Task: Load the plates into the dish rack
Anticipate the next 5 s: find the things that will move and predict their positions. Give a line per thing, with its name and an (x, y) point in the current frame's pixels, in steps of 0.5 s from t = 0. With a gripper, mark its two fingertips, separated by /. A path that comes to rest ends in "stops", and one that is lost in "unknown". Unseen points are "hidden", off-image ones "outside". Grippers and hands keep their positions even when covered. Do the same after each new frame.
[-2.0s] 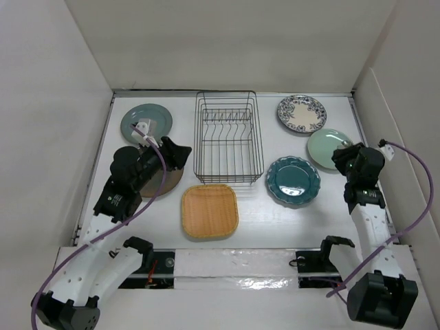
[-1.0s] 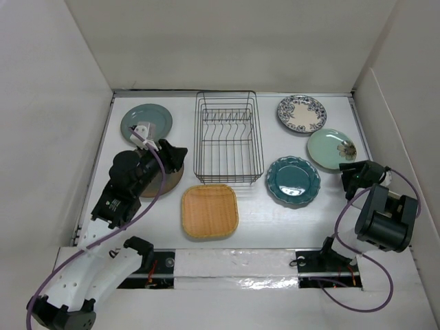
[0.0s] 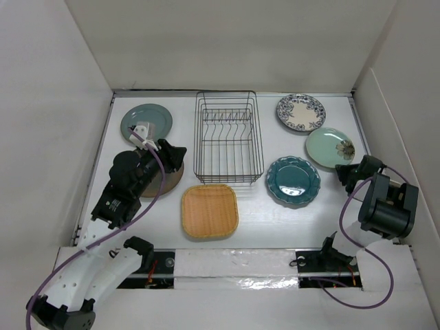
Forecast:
light green flower plate: (331, 148) (336, 159) (340, 163) (337, 157) (334, 157) (347, 135) (298, 99) (254, 95) (253, 102) (251, 108) (246, 114)
robot's left gripper: (175, 146)/(185, 147) (177, 147)/(187, 148) (177, 147)/(188, 148) (179, 147)/(189, 149) (178, 147)/(189, 149) (178, 147)/(188, 148) (177, 147)/(187, 148) (176, 147)/(179, 148) (173, 150)/(180, 150) (176, 153)/(183, 153) (183, 159)/(190, 160)
robot's right gripper: (337, 165)/(337, 166) (344, 177)/(344, 177) (341, 178)/(343, 187) (336, 172)/(336, 179) (334, 177)/(334, 177) (358, 171)/(358, 171) (309, 102)/(309, 102) (268, 96)/(268, 96) (272, 99)/(272, 99) (263, 106)/(263, 106) (256, 113)/(256, 113)

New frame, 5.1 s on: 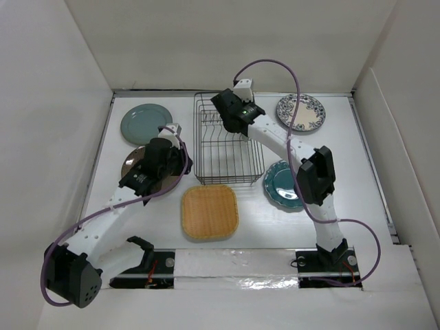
white plate with blue floral rim: (301, 113) (301, 113) (301, 113) (301, 113) (300, 113) (304, 124) (307, 119) (305, 97) (261, 58) (238, 85) (243, 88)
robot's left gripper: (185, 161)/(192, 161) (188, 162)/(195, 162) (187, 156)/(189, 156) (187, 156)/(190, 156) (187, 157)/(190, 157) (188, 157)/(191, 157) (187, 157)/(190, 157) (188, 157)/(191, 157) (188, 161)/(196, 161) (197, 162)/(204, 162) (198, 157)/(213, 156)
robot's right gripper: (253, 115)/(254, 115) (256, 101)/(273, 104) (320, 114)/(327, 121) (313, 124)/(317, 133) (312, 129)/(312, 129) (317, 139)/(318, 143) (315, 139)/(315, 139) (331, 98)/(331, 98) (284, 65)/(284, 65) (258, 81)/(258, 81) (262, 77)/(262, 77)

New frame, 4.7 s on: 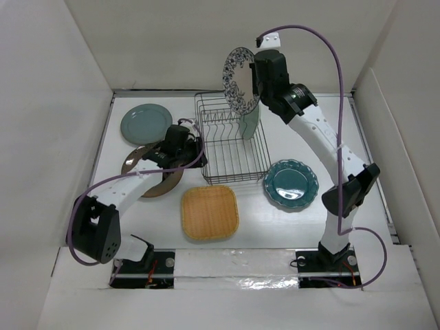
white plate with blue floral rim: (242, 81) (244, 92) (246, 101) (246, 108) (244, 112) stops
teal scalloped plate: (291, 184) (291, 184) (291, 184) (291, 184) (291, 184) (291, 184) (291, 184) (291, 184) (290, 182) (297, 179) (312, 159)
robot's left gripper: (200, 161)/(207, 161) (186, 143)/(205, 142) (169, 134)/(187, 134) (171, 135)/(189, 136) (172, 135)/(190, 136) (175, 136)/(193, 137) stops
robot's right gripper: (262, 77)/(262, 77) (258, 84)/(258, 84) (264, 95)/(264, 95) (257, 104)/(257, 104) (252, 108)/(254, 108) (253, 99)/(265, 100) (304, 178)/(320, 189) (304, 195)/(313, 208) (303, 193)/(307, 201) (308, 193)/(309, 195) (336, 170)/(336, 170)

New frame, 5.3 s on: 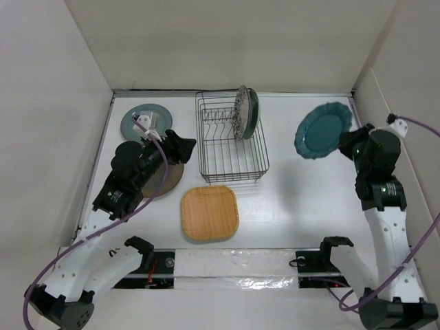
teal scalloped plate: (323, 131) (234, 76) (229, 94) (235, 99) (232, 108) (234, 115) stops
robot's left gripper: (179, 137)/(195, 139) (179, 138)/(193, 139) (178, 138)/(191, 139) (178, 138)/(192, 139) (178, 138)/(192, 139) (178, 138)/(192, 139) (178, 138)/(192, 139) (183, 138)/(187, 139) stops
robot's right gripper: (341, 133)/(341, 133) (254, 60)/(255, 60) (241, 79)/(241, 79) (242, 83)/(242, 83) (237, 89)/(238, 89) (238, 100)/(239, 100) (233, 91)/(255, 92) (260, 160)/(260, 160) (248, 211)/(259, 212) (233, 219)/(241, 220) (229, 217)/(231, 218)

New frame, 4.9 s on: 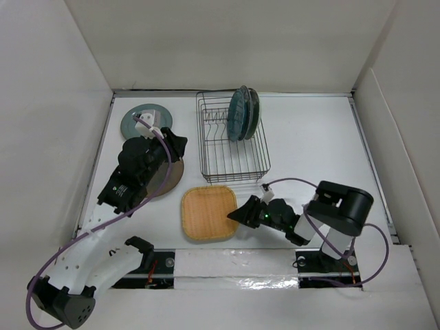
square woven bamboo plate: (210, 212) (212, 214) (223, 214) (229, 173) (234, 132) (236, 108) (231, 113) stops
robot's left gripper: (179, 137)/(186, 137) (178, 137)/(185, 137) (177, 137)/(184, 137) (180, 140)/(190, 140) (183, 140)/(192, 141) (183, 140)/(193, 141) (184, 141)/(193, 141) (177, 138)/(187, 137) (140, 132)/(152, 124) (125, 139)/(133, 128) (123, 140)/(129, 131)
robot's right gripper: (228, 216)/(232, 218) (233, 221)/(233, 221) (241, 212)/(242, 212) (259, 114)/(261, 114) (242, 89)/(243, 89) (243, 98)/(244, 98) (237, 105)/(238, 105) (225, 109)/(245, 108) (259, 132)/(259, 132) (262, 158)/(262, 158) (263, 161)/(263, 161)

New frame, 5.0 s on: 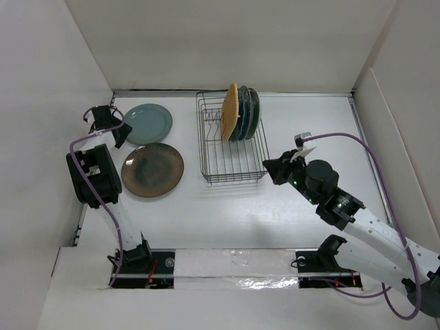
plain grey-blue plate: (146, 124) (146, 124) (148, 122) (149, 122) (150, 120) (144, 122) (146, 122) (144, 114) (146, 105) (157, 100) (166, 117)
robot's left gripper: (123, 140)/(129, 131) (124, 140)/(130, 131) (129, 136)/(131, 132) (128, 136)/(133, 127) (129, 132)/(131, 129) (121, 124)/(122, 122) (122, 119)/(123, 118) (120, 108)/(122, 106) (121, 93)/(122, 91) (127, 84)/(129, 83) (140, 91)/(141, 90)
robot's right gripper: (263, 161)/(263, 161) (262, 162)/(262, 162) (262, 161)/(262, 161) (262, 161)/(262, 161) (261, 160)/(261, 160) (256, 164)/(256, 164) (251, 166)/(251, 166) (244, 161)/(244, 161) (207, 153)/(222, 147) (191, 124)/(203, 121) (189, 123)/(194, 119)

